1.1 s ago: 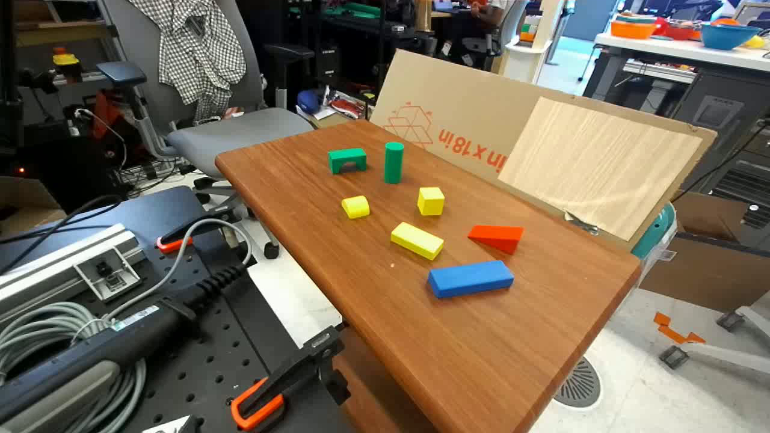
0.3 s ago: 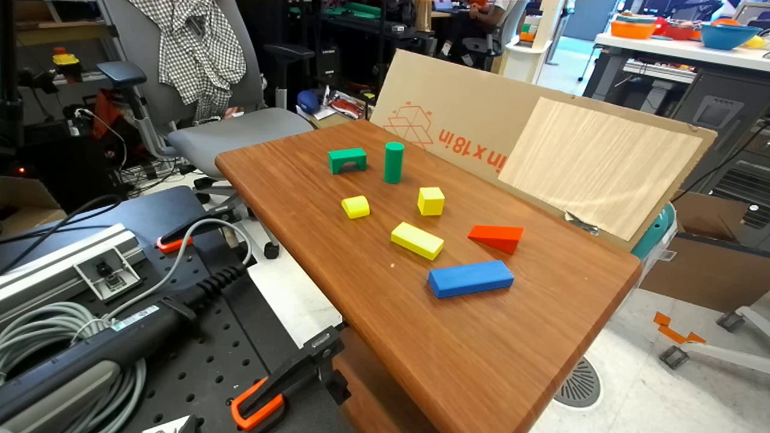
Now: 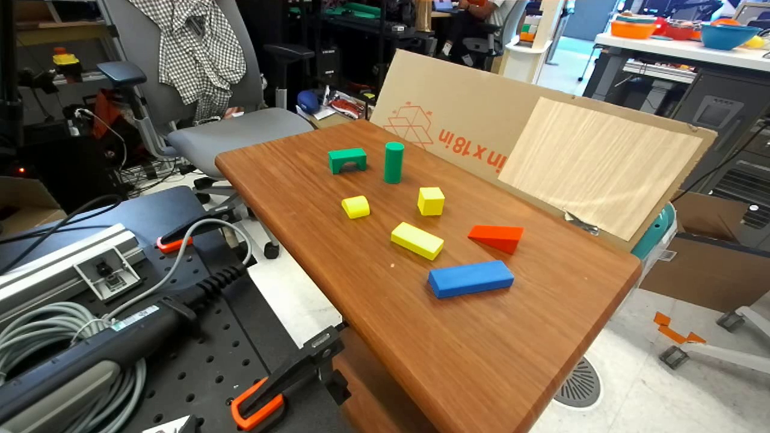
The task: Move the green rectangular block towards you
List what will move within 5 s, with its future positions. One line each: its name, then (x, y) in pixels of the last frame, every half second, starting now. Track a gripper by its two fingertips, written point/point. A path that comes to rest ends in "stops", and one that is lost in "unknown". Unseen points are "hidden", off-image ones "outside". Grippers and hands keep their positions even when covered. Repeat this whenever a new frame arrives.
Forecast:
green arch block: (348, 160) (348, 160) (348, 160) (348, 160) (348, 160) (348, 160) (348, 160) (348, 160) (335, 161) (320, 162) (304, 163)
gripper: outside (424, 107)/(368, 67) (365, 148)/(328, 109) (347, 168)/(314, 133) (349, 165)/(318, 135) (351, 147)/(323, 120) (353, 165)/(330, 140) (356, 168)/(335, 145) (352, 171)/(342, 160) (334, 168)/(323, 160) (316, 170)/(298, 161)

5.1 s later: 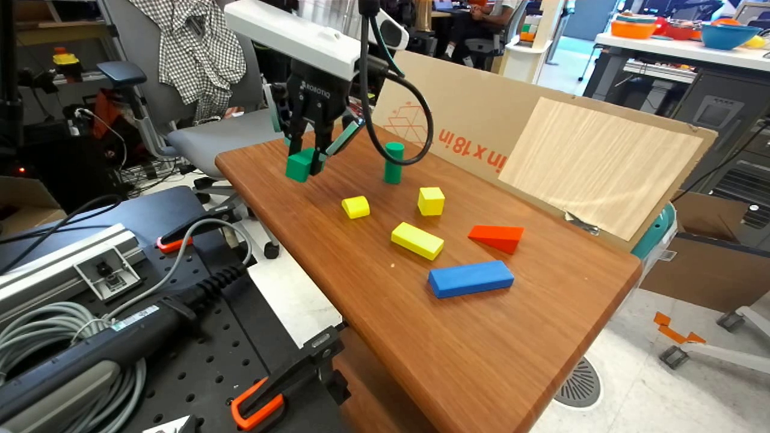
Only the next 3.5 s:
green arch block: (302, 164) (283, 192) (291, 198) (311, 195) (318, 198) stops
gripper: (313, 174)/(294, 165) (289, 203)/(267, 197) (300, 205)/(276, 204) (323, 197)/(301, 200) (332, 203)/(303, 208) (341, 202)/(279, 207) (361, 157)/(299, 151) (414, 107)/(348, 96)

